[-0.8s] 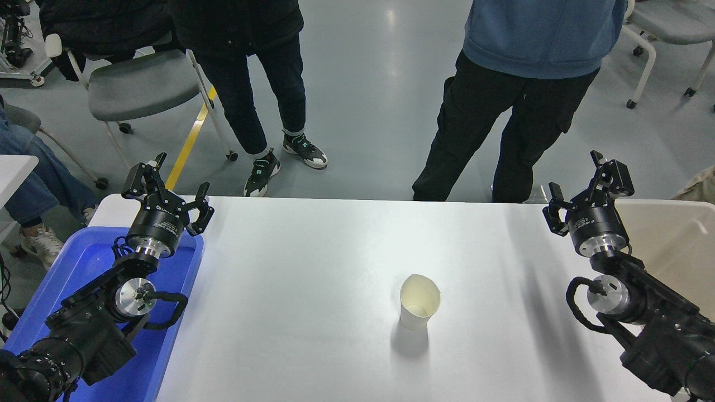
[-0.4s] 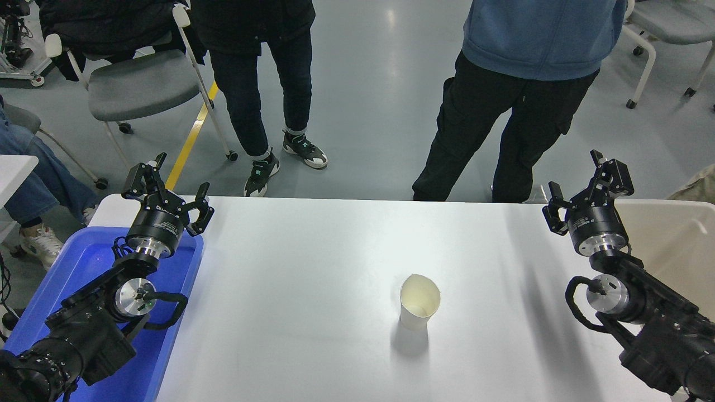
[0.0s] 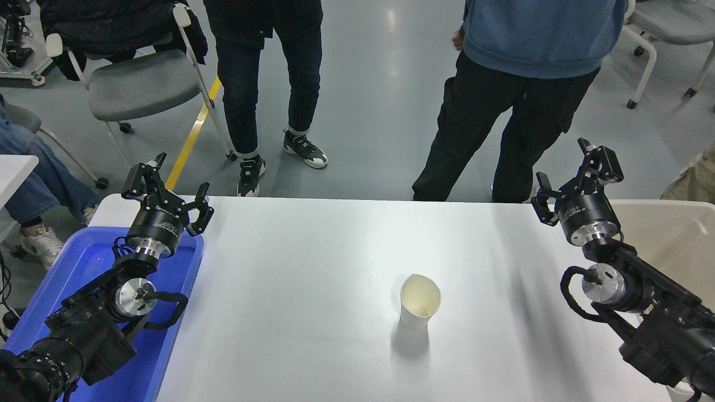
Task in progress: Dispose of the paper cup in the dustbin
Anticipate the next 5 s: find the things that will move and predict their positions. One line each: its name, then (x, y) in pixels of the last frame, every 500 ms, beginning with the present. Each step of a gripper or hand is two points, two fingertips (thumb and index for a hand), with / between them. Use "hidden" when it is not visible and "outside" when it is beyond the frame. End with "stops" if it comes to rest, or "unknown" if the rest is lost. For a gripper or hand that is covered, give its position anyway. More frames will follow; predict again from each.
white paper cup: (419, 301) (419, 301) (419, 301) (419, 301) (419, 301) (419, 301) (420, 301) (423, 290) (420, 249) (422, 216) (442, 203)
silver foil snack bag: hidden (495, 121) (481, 118) (481, 117) (493, 117) (489, 115) (483, 113) (481, 111) (481, 110) stops
left hand of person in blue: (460, 41)/(458, 49) (489, 99)/(477, 112) (479, 97)/(470, 112) (479, 96)/(470, 109) (492, 97)/(481, 111) (489, 94)/(479, 107) (486, 92)/(476, 105) (484, 90)/(474, 103) (485, 88)/(476, 103) stops
right hand of person in blue: outside (614, 69)/(599, 84) outside outside (590, 99)/(585, 109) (581, 100)/(582, 109) outside outside outside outside outside
robot's right gripper: (585, 137)/(546, 168) (513, 137)/(498, 177) (436, 194)/(458, 211) (416, 264)/(446, 249) (418, 293)/(444, 267) (414, 296)/(434, 274) (422, 290)/(422, 290) (425, 288)/(425, 288) (424, 245)/(424, 245) (422, 204)/(422, 204) (439, 190)/(439, 190)

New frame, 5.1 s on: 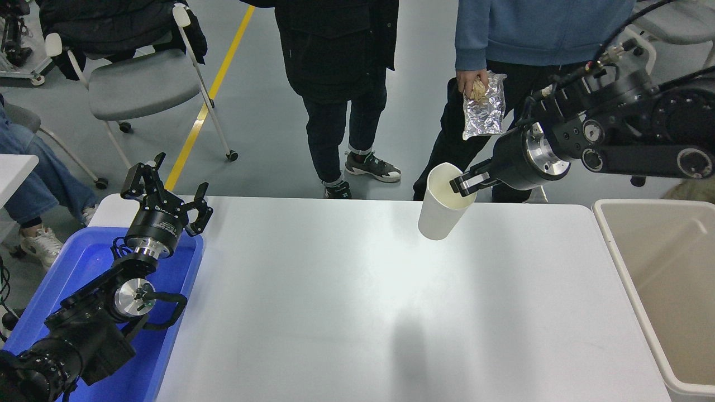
white paper cup: (446, 201) (540, 183) (659, 214) (706, 251) (712, 268) hidden hidden hidden hidden hidden hidden
silver foil snack bag: (484, 105) (502, 104) (510, 99) (514, 100) (518, 105) (521, 111) (519, 114) (530, 117) (585, 107) (639, 101) hidden
left hand of person in blue: (487, 84)/(477, 97) (501, 83)/(491, 97) (508, 77)/(498, 93) (511, 78)/(500, 94) (513, 84)/(503, 99) (516, 89)/(505, 106) (513, 93)/(502, 110) (523, 100)/(512, 116) (572, 93)/(559, 111) (623, 90)/(609, 111) (675, 191)/(664, 208)
right hand of person in blue: outside outside outside outside outside outside outside outside (658, 65)/(656, 80) (662, 82)/(666, 97) (669, 107)/(671, 121)
robot's right gripper: (448, 189)/(448, 189) (542, 175)/(542, 175) (662, 202)/(662, 202) outside outside outside outside outside outside (645, 193)/(618, 229) (592, 147)/(550, 175)

